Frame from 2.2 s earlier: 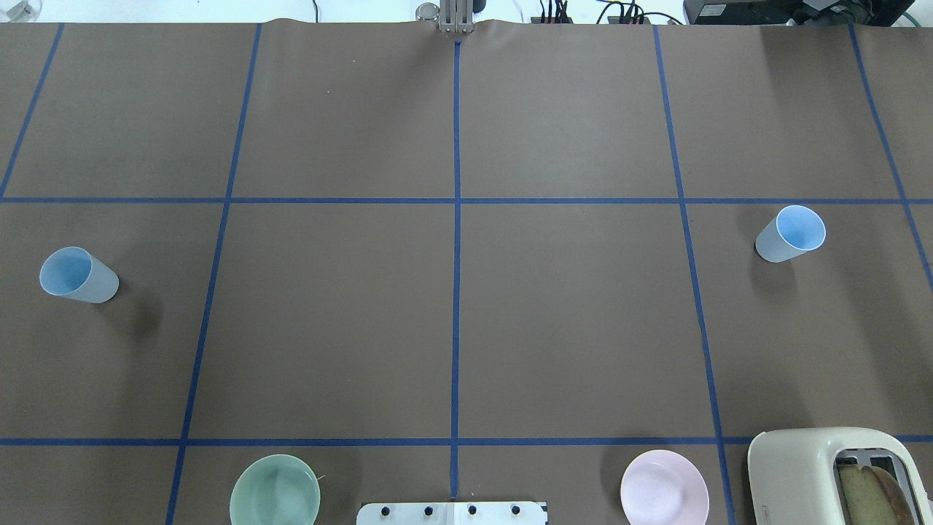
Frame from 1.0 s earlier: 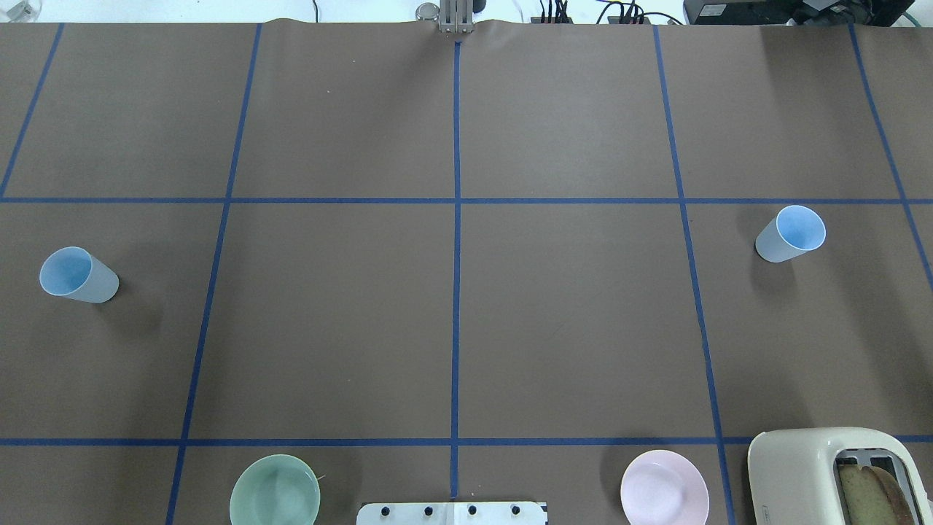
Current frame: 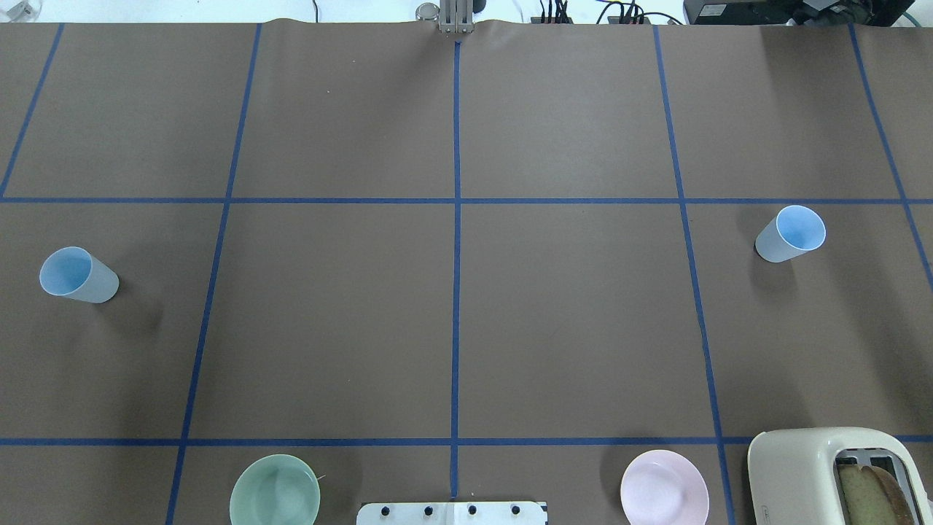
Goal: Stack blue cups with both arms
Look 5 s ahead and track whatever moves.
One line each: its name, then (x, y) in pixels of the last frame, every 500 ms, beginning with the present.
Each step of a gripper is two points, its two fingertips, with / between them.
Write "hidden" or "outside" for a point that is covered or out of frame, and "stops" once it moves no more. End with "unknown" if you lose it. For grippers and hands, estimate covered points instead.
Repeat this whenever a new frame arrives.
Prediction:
light blue cup: (79, 276) (79, 276) (79, 276) (80, 276) (95, 273) (190, 256) (286, 239) (376, 227) (429, 248) (457, 260) (457, 263)
robot's left gripper: outside outside (16, 307)/(64, 317) (56, 322)/(91, 332) (84, 324)/(85, 325) (126, 300)/(127, 300) (227, 254)/(228, 254) (364, 267)/(365, 267) (430, 282)/(431, 282) (442, 294)/(443, 294) (437, 295)/(449, 296)
robot's right gripper: outside outside outside stops

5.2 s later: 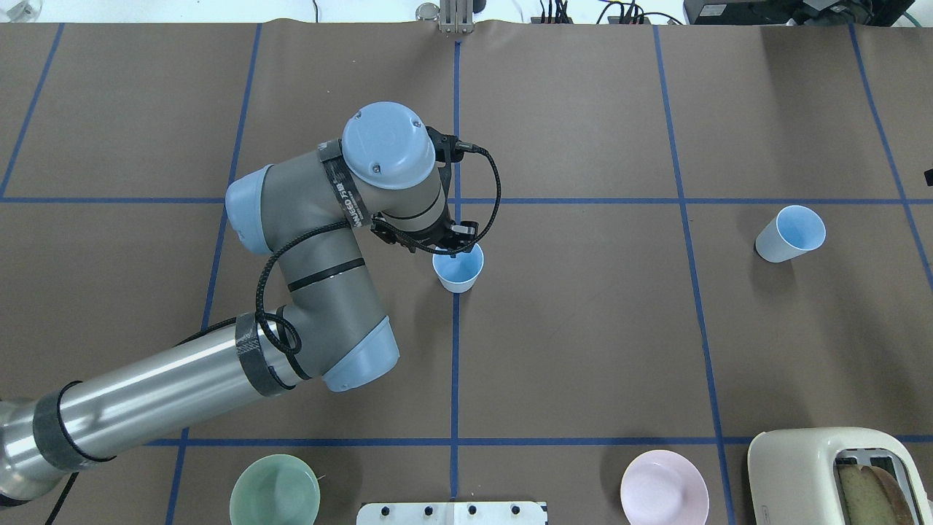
light blue cup: (790, 233) (790, 233) (790, 233) (790, 233) (790, 233) (790, 233) (783, 225) (733, 186) (607, 131) (477, 176) (451, 229)
robot's left gripper: (424, 285)/(455, 288) (282, 224)/(340, 232) (15, 172)/(69, 193) outside outside outside outside outside outside outside outside
robot's right gripper: (932, 178)/outside (921, 176)/outside (872, 177)/(926, 168) (828, 203)/(880, 191) (809, 218)/(857, 206) (804, 229)/(835, 221) (805, 219)/(807, 218) (756, 175)/(757, 174) (632, 130)/(633, 131) (502, 175)/(505, 175) (470, 233)/(472, 233)

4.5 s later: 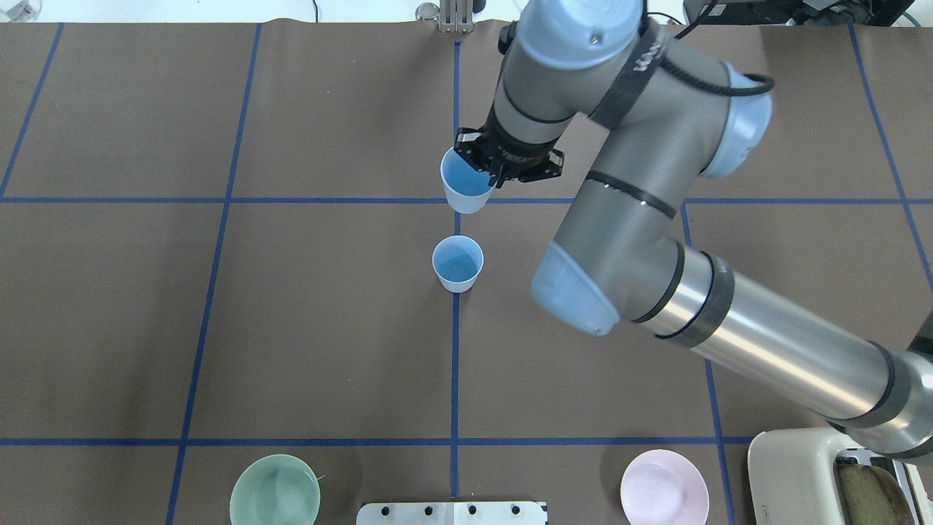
light blue cup: (468, 179) (449, 232) (452, 259) (459, 258) (449, 263) (451, 262) stops
robot's right gripper: (497, 180)/(499, 181) (471, 235)/(473, 235) (479, 260)/(480, 260) (469, 269)/(482, 271) (465, 204)/(522, 214) (638, 92)/(699, 93) (889, 95)/outside outside outside stops

